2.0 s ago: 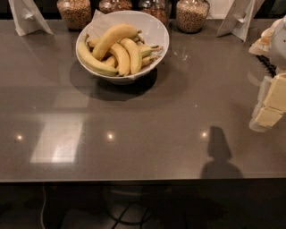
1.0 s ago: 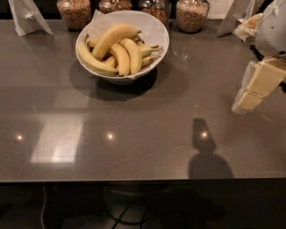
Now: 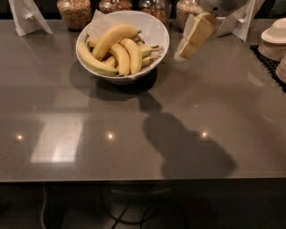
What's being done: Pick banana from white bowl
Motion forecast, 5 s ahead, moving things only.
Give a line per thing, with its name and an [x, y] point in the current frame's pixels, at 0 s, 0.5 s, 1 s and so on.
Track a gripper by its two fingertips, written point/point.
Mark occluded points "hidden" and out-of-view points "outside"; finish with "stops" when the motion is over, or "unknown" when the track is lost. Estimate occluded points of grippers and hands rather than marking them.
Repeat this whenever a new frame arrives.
robot gripper: [179, 59]/[176, 0] [172, 56]/[169, 0] [157, 48]/[154, 0] [140, 46]/[137, 0] [135, 43]/[132, 0] [133, 44]/[130, 0] [131, 44]/[129, 0] [133, 46]/[129, 0] [130, 46]/[126, 0] [126, 45]/[121, 3] [122, 43]/[116, 11]

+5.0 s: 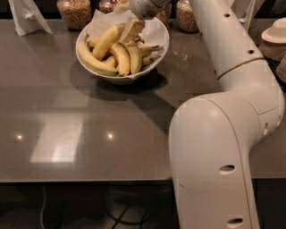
yellow banana: [114, 37] [114, 37] [114, 37] [114, 37] [114, 37] [113, 37] [114, 34] [115, 29] [116, 20] [118, 7] [123, 2]
robot gripper: [122, 43]/[116, 11] [121, 45]/[116, 17] [121, 47]/[117, 21] [121, 45]/[118, 23] [119, 40]/[118, 25] [119, 39]/[118, 24] [120, 35]/[119, 21] [118, 29]/[116, 14] [118, 20]/[116, 4] [120, 7]/[118, 0] [126, 2]/[124, 0]

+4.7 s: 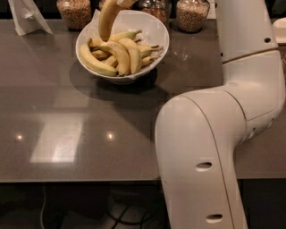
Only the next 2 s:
yellow banana: [118, 3] [125, 1] [132, 1] [138, 3] [144, 5]
robot gripper: [120, 4]/[119, 0] [129, 1]/[127, 0] [138, 1]/[136, 0] [146, 3]/[144, 0] [155, 5]/[153, 0]

